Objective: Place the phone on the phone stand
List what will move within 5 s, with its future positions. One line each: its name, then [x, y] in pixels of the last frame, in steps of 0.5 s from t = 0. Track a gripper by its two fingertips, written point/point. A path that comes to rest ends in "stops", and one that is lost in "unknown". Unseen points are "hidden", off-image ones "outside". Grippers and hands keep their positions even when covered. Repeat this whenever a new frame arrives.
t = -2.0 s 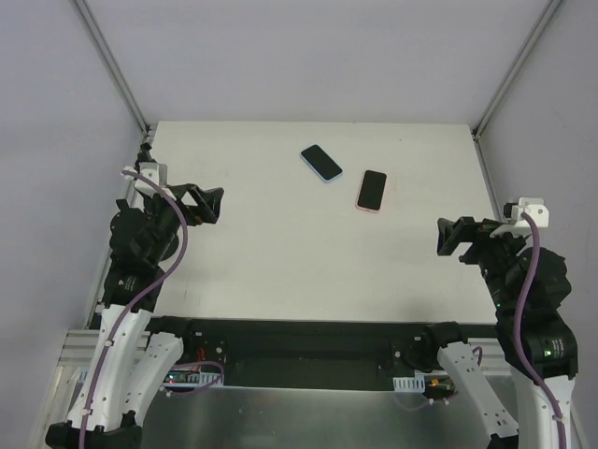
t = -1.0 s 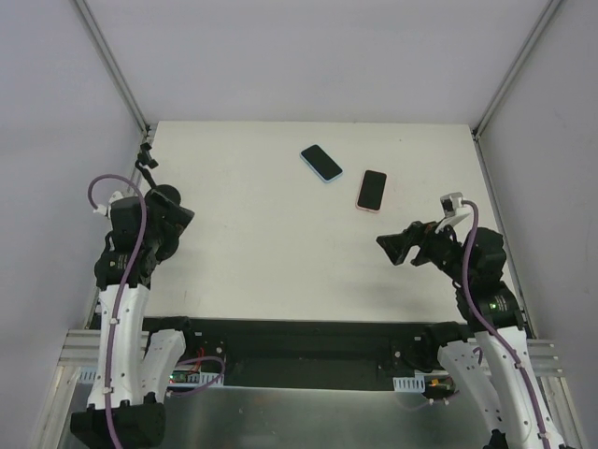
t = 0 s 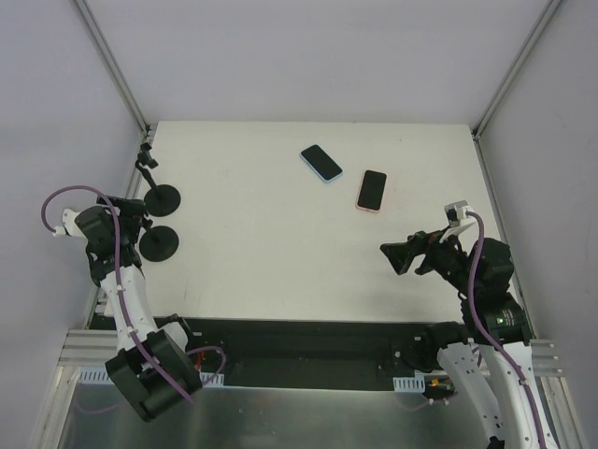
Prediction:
black phone stand with round base: [151, 231] [155, 229] [175, 224] [222, 223] [229, 223] [228, 221] [227, 220] [239, 217] [266, 215] [286, 218] [286, 228]
robot's left gripper: [130, 231]/[137, 200] [138, 218]/[143, 201] [162, 211]/[166, 197] [217, 219]/[226, 201] [200, 216]/[221, 199] [178, 188]/[207, 171] [160, 188]/[192, 170] [159, 196]/[190, 177] [168, 199]/[197, 180] [210, 186]/[234, 178] [238, 179]/[258, 172]
robot's right gripper: [382, 245]/[408, 237] [382, 245]/[408, 237] [379, 245]/[404, 238] [364, 248]/[387, 245] [297, 258]/[322, 244] [238, 242]/[263, 225] [222, 224]/[248, 208] [223, 208]/[233, 203] [249, 207]/[255, 202] [280, 209]/[281, 204] [279, 234]/[283, 218]

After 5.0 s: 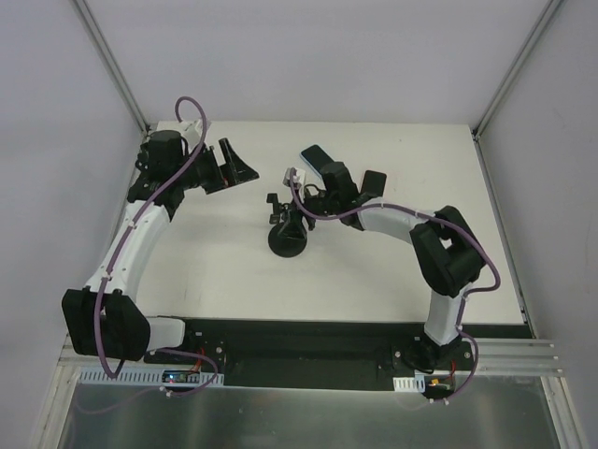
black phone stand with round base: [286, 228] [286, 228] [286, 228] [285, 226] [285, 225] [285, 225] [285, 226] [290, 235] [298, 238] [304, 237] [304, 236]
robot's left gripper: [238, 180]/[258, 172] [234, 181]/[256, 177] [231, 182]/[253, 178] [231, 181]/[253, 177] [234, 182]/[256, 179] [235, 184]/[256, 180] [235, 184]/[257, 180] [244, 188]/[264, 185] [267, 205]/[285, 201] [288, 216]/[297, 215] [295, 219]/[300, 219]
robot's right gripper: [279, 234]/[282, 218] [292, 239]/[313, 229] [269, 221]/[286, 234] [265, 209]/[279, 228] [257, 202]/[267, 220] [261, 201]/[266, 214] [262, 207]/[267, 216] [272, 228]/[279, 231] [298, 236]/[303, 237] [307, 232]/[315, 231] [309, 229]/[324, 223]

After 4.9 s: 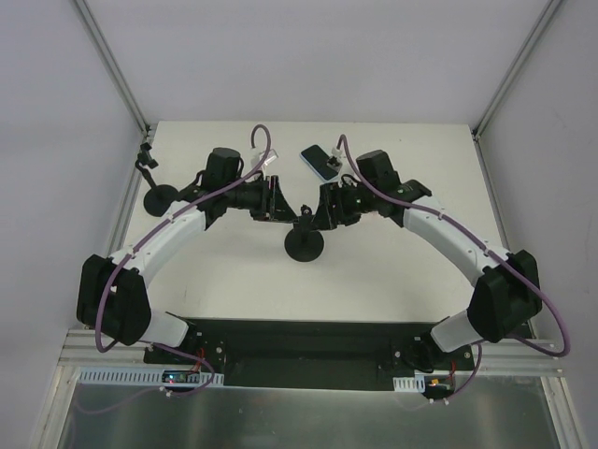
phone in pink case: [372, 191] hidden hidden hidden [372, 191] [372, 191] [372, 191] [373, 193] [375, 199] [375, 177] [339, 175]
robot's left gripper: [294, 218]/[299, 218] [294, 218]/[302, 217] [280, 210]/[296, 211] [270, 176]/[294, 180] [267, 189]/[293, 193] [269, 191]/[294, 195] [269, 191]/[294, 195] [269, 191]/[295, 195] [270, 191]/[295, 196] [275, 194]/[298, 199] [283, 196]/[303, 208]
robot's right gripper: [310, 228]/[325, 223] [314, 228]/[333, 221] [343, 205]/[374, 208] [361, 156]/[388, 166] [356, 184]/[383, 189] [358, 193]/[385, 198] [361, 196]/[384, 199] [362, 196]/[384, 199] [364, 201]/[385, 204] [359, 188]/[380, 190] [324, 188]/[347, 178]

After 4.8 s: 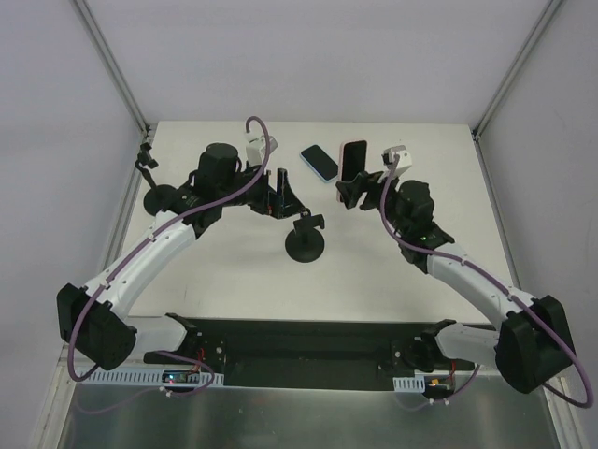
phone in pink case: [351, 170] [319, 182] [291, 191] [286, 193] [279, 194] [273, 197] [259, 199] [259, 217] [270, 235] [288, 238] [315, 239]
robot's left gripper: [284, 199]/[305, 207] [276, 187]/[296, 205] [273, 184]/[290, 196] [274, 184]/[288, 193] [273, 184]/[284, 191] [274, 186]/[276, 187] [248, 181]/[250, 182] [257, 205]/[259, 206] [267, 220]/[269, 221] [279, 220]/[281, 221] [323, 230]/[323, 233]
robot's right gripper: [339, 181]/[361, 176] [307, 200]/[330, 186] [279, 213]/[301, 195] [276, 214]/[298, 195] [268, 215]/[291, 195] [267, 217]/[289, 197] [290, 198]/[321, 173] [316, 215]/[343, 201] [317, 224]/[329, 217] [319, 221]/[320, 220] [318, 220]/[318, 220]

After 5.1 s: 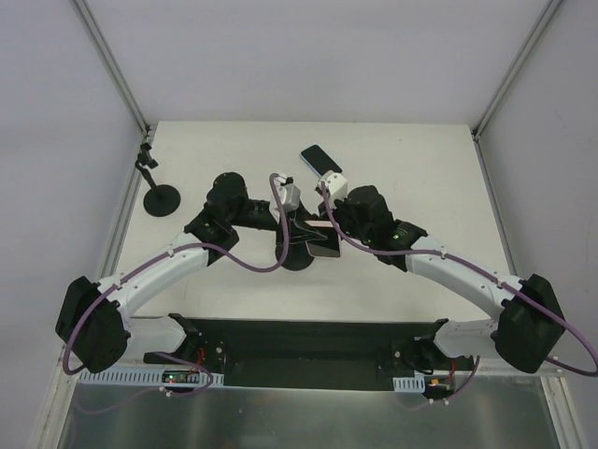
black phone stand with round base: [298, 244] [295, 246] [293, 249] [292, 249] [292, 249] [289, 247] [282, 241] [261, 225] [283, 256] [294, 271] [298, 269]
phone in pink case: [322, 239] [319, 236] [316, 233] [315, 234] [313, 233] [305, 233] [291, 228] [270, 208] [288, 247] [295, 263] [296, 257]
robot's left gripper: [329, 231]/[328, 234] [330, 229]/[329, 232] [323, 224]/[322, 227] [321, 224]/[320, 227] [320, 225]/[319, 228] [313, 218]/[313, 220] [297, 216]/[300, 218] [261, 195]/[265, 196] [288, 236]/[290, 238] [304, 260]/[305, 263] [300, 253]/[301, 256]
robot's right gripper: [315, 223]/[316, 222] [314, 225]/[314, 224] [311, 224]/[311, 223] [311, 224]/[312, 223] [309, 224]/[309, 224] [316, 219]/[317, 218] [322, 225]/[322, 225] [307, 230]/[338, 219] [304, 254]/[324, 229] [300, 271]/[303, 258] [296, 265]/[299, 257]

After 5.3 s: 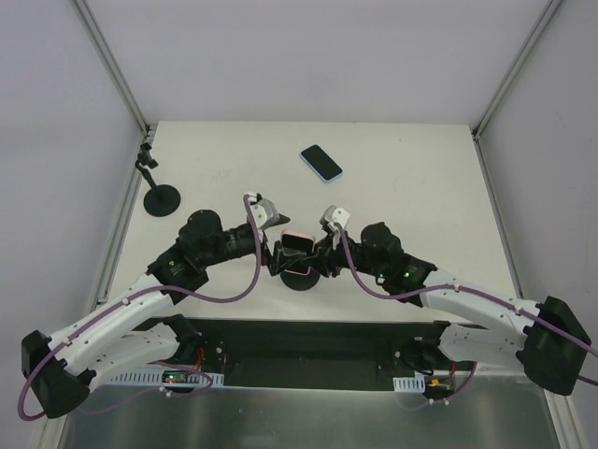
black phone stand with round base: [300, 266] [394, 231] [446, 199] [458, 185] [465, 180] stops
phone in pink case: [297, 253] [397, 210] [454, 171] [465, 156] [471, 155] [474, 160] [475, 160] [473, 158] stops
robot's left gripper: [290, 219]/[306, 251] [269, 180]/[295, 210] [267, 194]/[290, 225] [270, 198]/[293, 226] [269, 196]/[291, 223] [261, 190]/[286, 213] stops
robot's right gripper: [302, 257]/[306, 250] [406, 210]/[414, 210] [453, 182]/[461, 184] [468, 154]/[475, 156] [461, 151]/[491, 158] [484, 161]/[516, 179] [479, 158]/[506, 174] [467, 162]/[493, 175] [456, 162]/[482, 172] [452, 162]/[479, 171] [456, 170]/[486, 183]

